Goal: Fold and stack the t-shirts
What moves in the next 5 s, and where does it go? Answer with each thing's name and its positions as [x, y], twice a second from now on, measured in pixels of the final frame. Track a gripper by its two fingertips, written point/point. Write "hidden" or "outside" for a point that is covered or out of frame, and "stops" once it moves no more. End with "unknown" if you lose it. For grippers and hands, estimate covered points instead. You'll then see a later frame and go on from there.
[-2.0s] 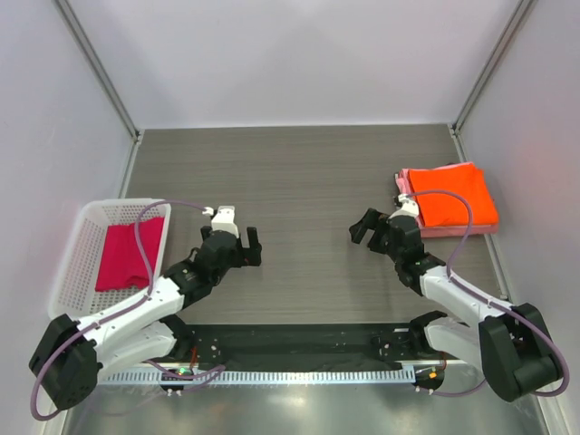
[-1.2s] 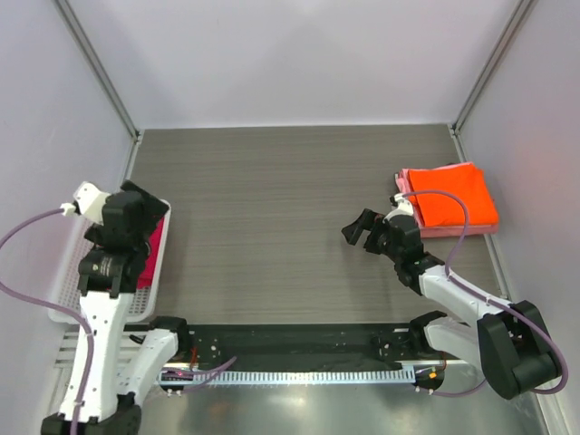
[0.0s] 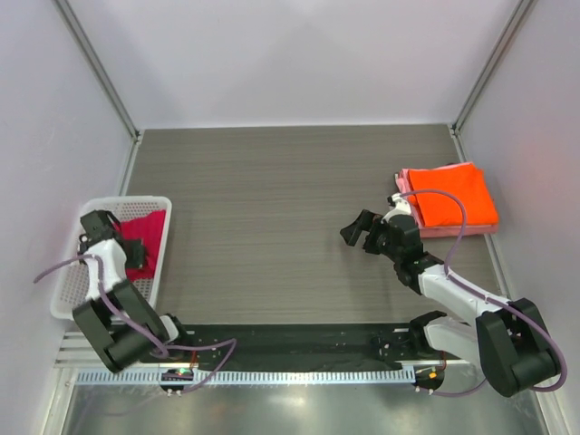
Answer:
red t-shirt: [133, 248] [192, 248] [257, 249] [311, 251] [309, 254] [302, 248] [276, 242] [263, 238] [270, 236] [293, 225] [316, 214]
robot's left gripper: [146, 257]/[146, 257] [96, 160]/[96, 160] [264, 151]/[264, 150] [243, 196]/[272, 181] [246, 232]/[275, 227] [239, 231]/[267, 229] [218, 223]/[248, 216] [211, 230]/[241, 222] [217, 231]/[247, 224] [220, 231]/[249, 225] [225, 223]/[254, 218]
robot's right gripper: [342, 231]/[366, 236] [342, 231]/[366, 236] [341, 230]/[365, 235] [342, 233]/[365, 237] [339, 240]/[356, 243] [328, 212]/[328, 212] [280, 196]/[286, 192] [307, 248]/[322, 241] [296, 241]/[309, 237] [293, 229]/[293, 229] [315, 144]/[315, 144]

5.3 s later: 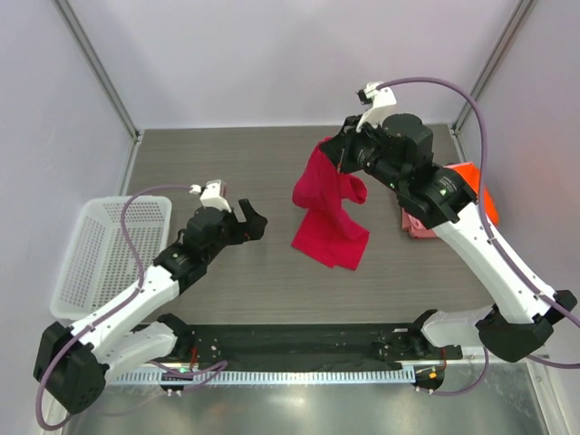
red t-shirt: [330, 208] [330, 211] [339, 213] [318, 200] [293, 247] [294, 250] [294, 250] [292, 248] [296, 234] [303, 221] [304, 221]
robot's left gripper: [239, 222]/[265, 218] [277, 248]/[296, 246] [305, 237]/[306, 237] [238, 193]/[238, 193] [214, 218]/[214, 217] [211, 212]/[212, 212] [211, 207]/[211, 207] [211, 209]/[211, 209] [213, 207]/[214, 207] [203, 202]/[225, 190] [218, 254]/[239, 244]
robot's right gripper: [323, 144]/[323, 144] [339, 148]/[340, 148] [365, 149]/[366, 149] [412, 161]/[412, 161] [402, 226]/[406, 228] [373, 232]/[389, 237] [335, 235]/[353, 236] [331, 236]/[341, 236] [345, 219]/[345, 219] [361, 210]/[361, 210] [361, 225]/[361, 225]

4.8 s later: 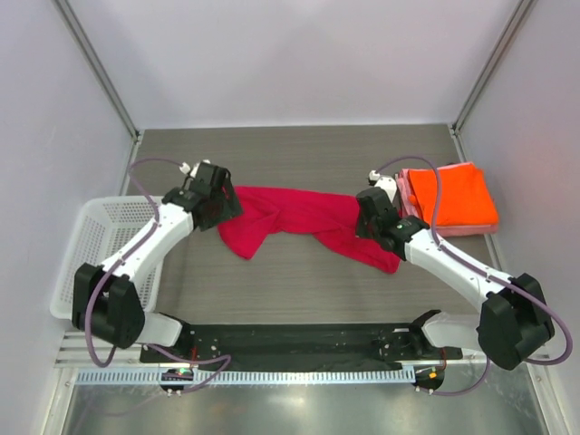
red t-shirt: [304, 221] [304, 221] [303, 224] [295, 234] stops
robot's left gripper: [216, 223]/[238, 213] [227, 258]/[248, 247] [242, 253]/[242, 253] [191, 231]/[192, 231] [198, 251]/[198, 251] [196, 249]/[196, 249] [196, 249]/[196, 249] [196, 249]/[196, 249] [196, 249]/[196, 249] [197, 249]/[197, 249] [195, 244]/[196, 244]
robot's right gripper: [361, 226]/[361, 226] [361, 225]/[361, 225] [357, 228]/[357, 228] [328, 260]/[343, 260] [348, 253]/[367, 255] [353, 260]/[355, 260] [349, 275]/[366, 278] [348, 269]/[365, 271] [344, 270]/[346, 271] [354, 259]/[355, 259] [341, 265]/[361, 266]

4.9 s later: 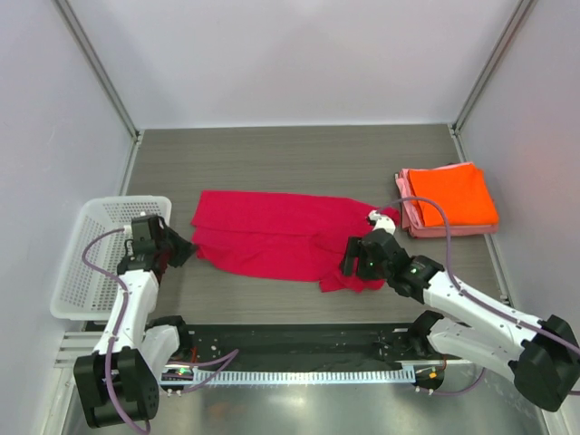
red t-shirt: [294, 237] [294, 237] [294, 237] [294, 237] [294, 237] [294, 236] [292, 233] [300, 225] [307, 217] [308, 205] [333, 218]
robot's left gripper: [196, 246]/[196, 246] [195, 242]/[195, 242] [195, 242]/[195, 242] [195, 242]/[195, 242] [195, 243]/[195, 243] [195, 243]/[195, 243] [206, 241]/[206, 241] [201, 210]/[201, 210] [194, 191]/[194, 191] [182, 183]/[182, 183] [154, 178]/[154, 178]
robot's right gripper: [341, 266]/[363, 267] [341, 273]/[359, 273] [341, 278]/[349, 278] [344, 282]/[352, 282] [338, 272]/[344, 272] [339, 273]/[339, 273] [341, 224]/[341, 224] [369, 185]/[369, 185] [379, 174]/[380, 174] [390, 162]/[390, 162] [528, 163]/[528, 163]

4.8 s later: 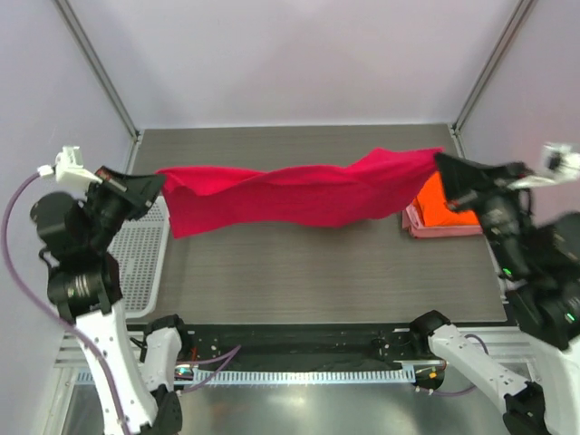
red t-shirt: [299, 192] [384, 258] [281, 267] [303, 123] [307, 157] [305, 229] [303, 233] [303, 231] [301, 230] stops
robot's left gripper: [163, 173]/[163, 173] [155, 173]/[155, 172] [179, 174]/[180, 173] [152, 64]/[152, 64] [194, 194]/[194, 194] [201, 248]/[201, 248] [198, 252]/[198, 252] [196, 258]/[196, 258] [185, 263]/[185, 263] [188, 261]/[188, 261] [189, 246]/[189, 246]
robot's right gripper: [437, 149]/[437, 149] outside [381, 138]/[381, 138] outside [383, 177]/[383, 177] [380, 242]/[380, 242] [378, 230]/[378, 230] [380, 221]/[380, 221] [375, 214]/[375, 214] [380, 207]/[380, 207] [385, 206]/[385, 206]

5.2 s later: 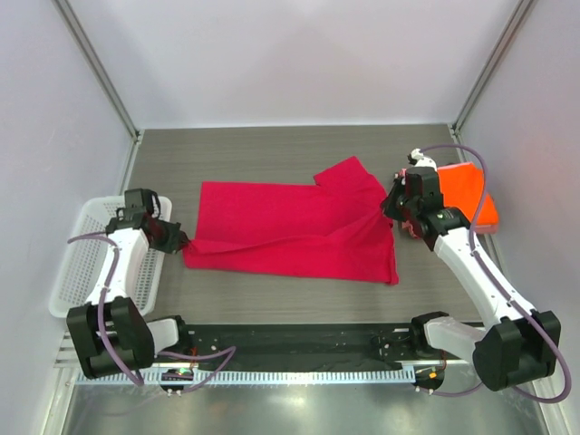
robot's left gripper: [187, 242]/[187, 242] [191, 245]/[192, 242] [186, 239]/[195, 223] [201, 267]/[209, 255] [207, 279]/[214, 268] [205, 277]/[207, 272] [206, 271]/[210, 261] [206, 268]/[206, 267] [202, 256]/[202, 255] [204, 284]/[212, 273] [205, 288]/[212, 277]
robot's right gripper: [384, 205]/[384, 205] [382, 205]/[382, 205] [368, 205]/[390, 212] [364, 274]/[383, 286] [376, 272]/[383, 280] [386, 269]/[386, 269] [385, 266]/[385, 266] [386, 261]/[386, 262] [393, 239]/[393, 239] [395, 259]/[395, 259] [395, 259]/[395, 259]

